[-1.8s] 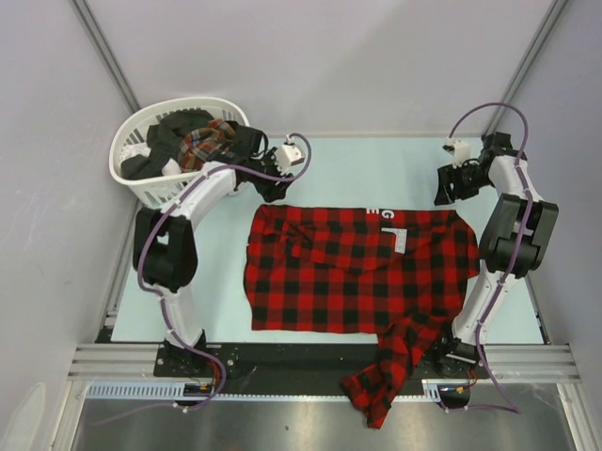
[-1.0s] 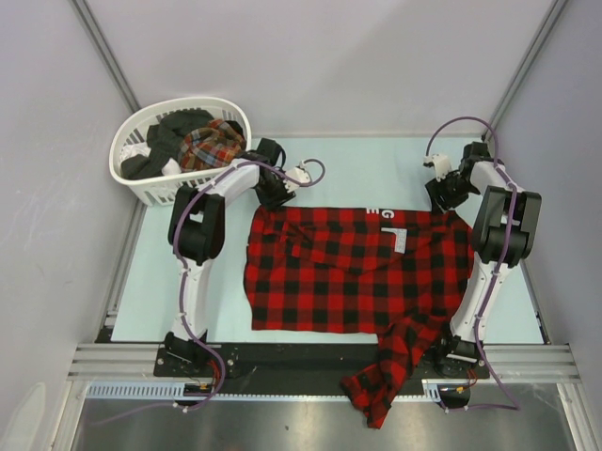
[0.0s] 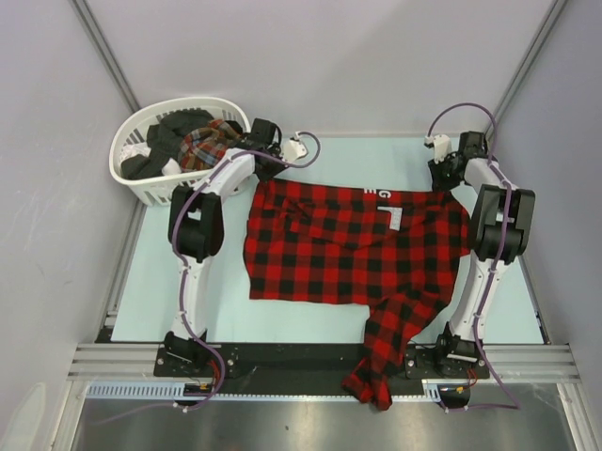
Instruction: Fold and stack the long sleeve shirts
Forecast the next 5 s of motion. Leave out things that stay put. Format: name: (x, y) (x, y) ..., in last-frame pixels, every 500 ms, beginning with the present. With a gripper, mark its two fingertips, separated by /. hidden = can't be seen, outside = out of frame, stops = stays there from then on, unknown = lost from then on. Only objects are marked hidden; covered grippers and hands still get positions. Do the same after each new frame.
red and black plaid shirt: (361, 257) (361, 257) (361, 257) (361, 257) (363, 255) (365, 245) (366, 238) stops
robot's left gripper: (269, 175)/(271, 178) (262, 199)/(269, 214) (256, 283)/(259, 299) (259, 288)/(260, 300) (257, 290)/(257, 290) (260, 247)/(260, 247) (265, 224)/(265, 224) (259, 213)/(265, 223) (236, 182)/(256, 207) (233, 194)/(255, 218) (237, 233)/(253, 264)
robot's right gripper: (433, 189)/(437, 187) (454, 227)/(472, 211) (426, 328)/(426, 308) (427, 325)/(426, 311) (432, 306)/(432, 306) (438, 269)/(438, 269) (434, 238)/(434, 238) (438, 242)/(444, 229) (444, 235)/(463, 220) (433, 252)/(453, 233) (424, 304)/(439, 281)

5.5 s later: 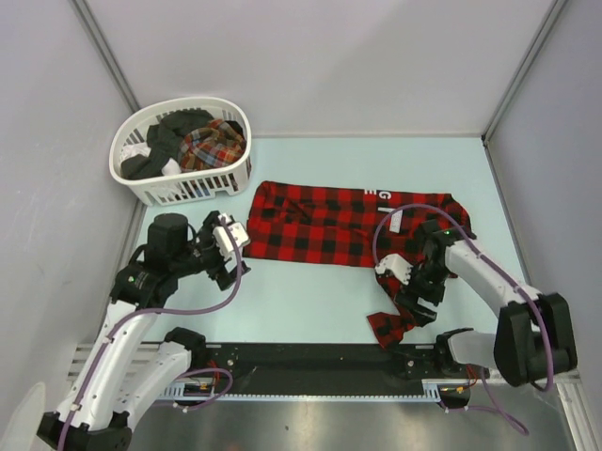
robot's left gripper: (234, 236)/(250, 268) (231, 245)/(248, 275) (245, 249)/(260, 277) (349, 285)/(342, 306) (368, 301)/(366, 313) (369, 321)/(369, 321) (347, 278)/(347, 278) (321, 272)/(328, 286) (319, 307)/(316, 313) (353, 315)/(353, 315) (303, 291)/(309, 287)
robot's right gripper: (420, 324)/(425, 301) (408, 275)/(408, 275) (386, 279)/(391, 258) (404, 260)/(411, 257) (398, 257)/(405, 256) (399, 262)/(405, 262) (399, 263)/(406, 262) (399, 262)/(407, 260) (400, 259)/(408, 256) stops

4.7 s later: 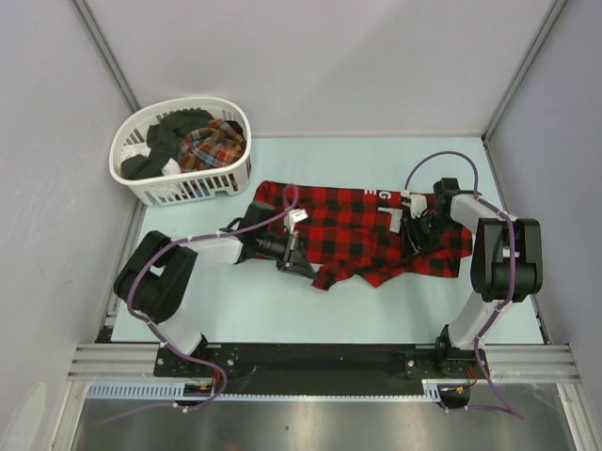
robot's left gripper: (318, 278)/(318, 278) (294, 261)/(302, 263) (308, 282)/(307, 301) (315, 283)/(315, 283) (318, 285)/(318, 285) (283, 284)/(293, 280) (299, 299)/(296, 322) (293, 311)/(293, 312) (326, 329)/(326, 329) (302, 288)/(302, 288) (308, 282)/(308, 282)
robot's right gripper: (402, 258)/(410, 256) (403, 257)/(410, 255) (401, 254)/(408, 252) (395, 260)/(402, 257) (409, 274)/(417, 271) (413, 277)/(420, 274) (407, 270)/(415, 265) (387, 259)/(394, 256) (388, 250)/(394, 248) (387, 253)/(396, 250) (369, 256)/(378, 237)

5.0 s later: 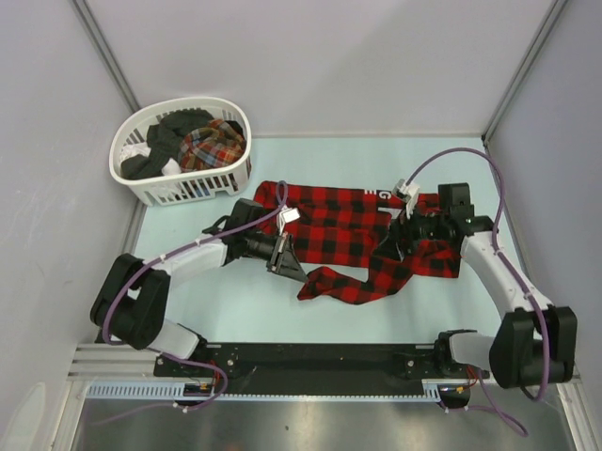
robot's left gripper: (308, 280)/(308, 280) (313, 276)/(313, 276) (313, 272)/(313, 272) (318, 256)/(318, 257) (308, 209)/(313, 246) (324, 272)/(306, 286) (343, 282)/(325, 286) (340, 293)/(339, 293) (362, 263)/(362, 263) (354, 229)/(354, 229) (363, 234)/(363, 234)
robot's right gripper: (373, 252)/(384, 235) (345, 282)/(347, 262) (340, 272)/(340, 272) (353, 246)/(353, 246) (365, 233)/(365, 233) (360, 255)/(360, 255) (357, 265)/(357, 265) (354, 269)/(354, 269) (388, 240)/(397, 217) (402, 240)/(415, 215) (374, 244)/(382, 215)

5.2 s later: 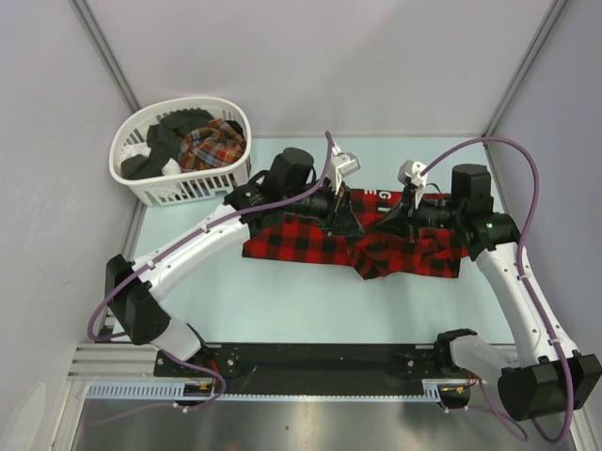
red and black plaid shirt: (359, 229) (363, 221) (366, 218) (367, 214) (366, 214) (364, 216) (361, 221) (358, 225) stops
robot's left gripper: (361, 230)/(363, 232) (296, 208)/(308, 215) (281, 234)/(291, 238) (278, 239)/(286, 242) (279, 238)/(287, 241) (277, 233)/(289, 236) (267, 215)/(286, 217) (252, 203)/(272, 206) (242, 206)/(261, 206) (242, 207)/(260, 209) (260, 246)/(265, 267)
robot's right gripper: (373, 225)/(373, 225) (406, 145)/(406, 145) (425, 124)/(425, 124) (431, 102)/(431, 102) (408, 101)/(408, 101) (387, 110)/(387, 110) (357, 133)/(357, 133) (335, 154)/(335, 154) (307, 186)/(307, 186) (286, 209)/(302, 200) (419, 236)/(435, 232)

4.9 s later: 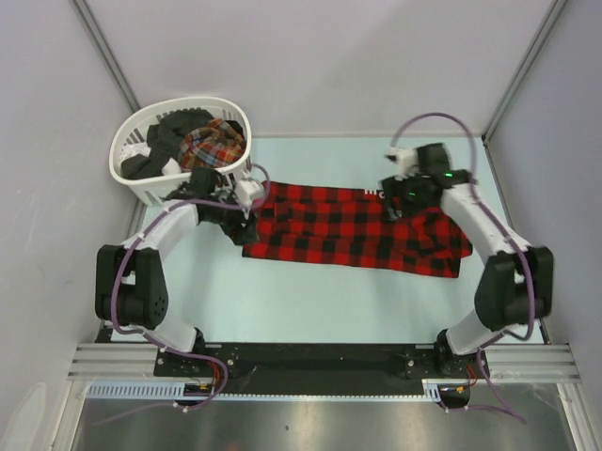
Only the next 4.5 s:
red and black plaid shirt: (357, 229) (358, 229) (356, 230) (352, 232) (351, 234) (351, 234) (350, 234) (344, 234) (338, 234) (332, 234)
robot's left gripper: (248, 224)/(259, 241) (262, 247)/(262, 269) (267, 270)/(267, 270) (333, 323)/(332, 338) (270, 229)/(280, 235) (269, 252)/(278, 254) (284, 271)/(284, 271) (290, 303)/(290, 303) (283, 297)/(284, 297) (275, 249)/(286, 251)
robot's right gripper: (382, 217)/(399, 211) (442, 275)/(455, 272) (456, 268)/(456, 268) (412, 174)/(422, 167) (426, 178)/(442, 174) (396, 232)/(405, 237) (392, 226)/(392, 226) (379, 207)/(379, 207) (375, 212)/(380, 214) (384, 202)/(396, 204)

